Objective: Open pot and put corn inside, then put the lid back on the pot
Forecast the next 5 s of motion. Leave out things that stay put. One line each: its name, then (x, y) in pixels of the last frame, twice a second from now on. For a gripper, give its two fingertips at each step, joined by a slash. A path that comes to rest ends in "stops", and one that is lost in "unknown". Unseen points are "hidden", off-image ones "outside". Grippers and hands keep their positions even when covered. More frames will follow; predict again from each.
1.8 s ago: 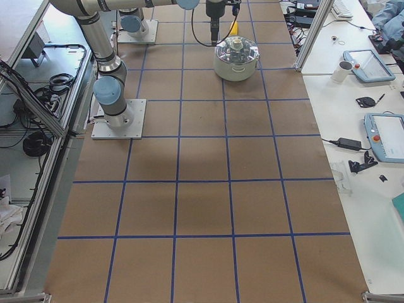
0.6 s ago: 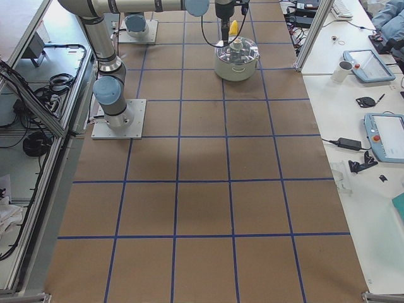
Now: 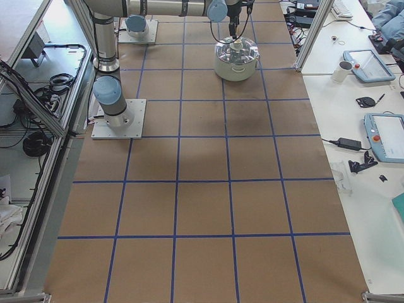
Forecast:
glass pot lid: (237, 50) (237, 50) (237, 50) (237, 50) (237, 50) (236, 49) (233, 44) (229, 39) (219, 31) (217, 34) (220, 43)
yellow corn cob: (234, 28) (234, 28) (234, 28) (234, 28) (234, 28) (234, 28) (234, 23) (234, 18) (230, 11) (232, 16) (236, 26)
robot's left gripper: outside/(225, 3) (237, 13)/(225, 15) (236, 19)/(224, 19) (238, 22)/(226, 22) (239, 25)/(227, 26) (236, 29)/(225, 29) (234, 29)/(226, 29) (233, 18)/(227, 18) (230, 9)/(225, 9) (231, 14)/(226, 15) (236, 28)/(231, 29)
robot's right gripper: (237, 27)/(235, 39) (241, 38)/(238, 49) (239, 39)/(238, 49) (237, 41)/(238, 50) (239, 40)/(240, 50) (238, 43)/(239, 50) (238, 43)/(239, 49) (234, 35)/(235, 40) (220, 21)/(220, 27) (219, 23)/(219, 29) (223, 34)/(224, 40)

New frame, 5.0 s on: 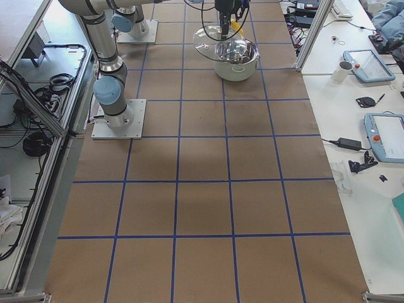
glass pot lid: (220, 43) (219, 44) (219, 44) (219, 44) (219, 44) (219, 44) (219, 44) (224, 42) (230, 40) (233, 42) (236, 43)
yellow corn cob: (236, 27) (239, 38) (241, 50) (239, 54) stops
robot's left gripper: (236, 28)/(231, 30) (241, 39)/(236, 40) (241, 46)/(236, 47) (243, 42)/(234, 45) (238, 29)/(228, 32) (230, 8)/(222, 12) outside outside outside stops
robot's right gripper: (223, 34)/(224, 40) (223, 35)/(224, 42) (223, 35)/(224, 41) (223, 34)/(224, 41) (223, 34)/(224, 41) (223, 34)/(224, 41) (223, 34)/(224, 41) (225, 33)/(226, 40) (236, 28)/(236, 35) (238, 30)/(238, 36) (240, 36)/(239, 41)

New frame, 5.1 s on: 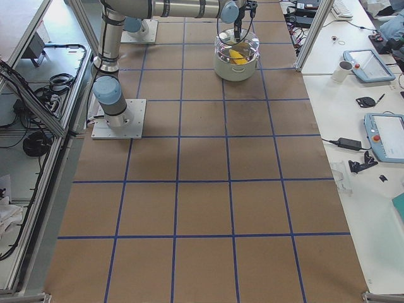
robot's right gripper: (239, 37)/(239, 43) (239, 41)/(238, 46) (239, 42)/(238, 48) (239, 44)/(238, 50) (240, 44)/(239, 49) (239, 44)/(239, 50) (239, 41)/(238, 51) (240, 35)/(239, 46) (229, 22)/(229, 33) (221, 22)/(222, 32) (226, 30)/(229, 42)

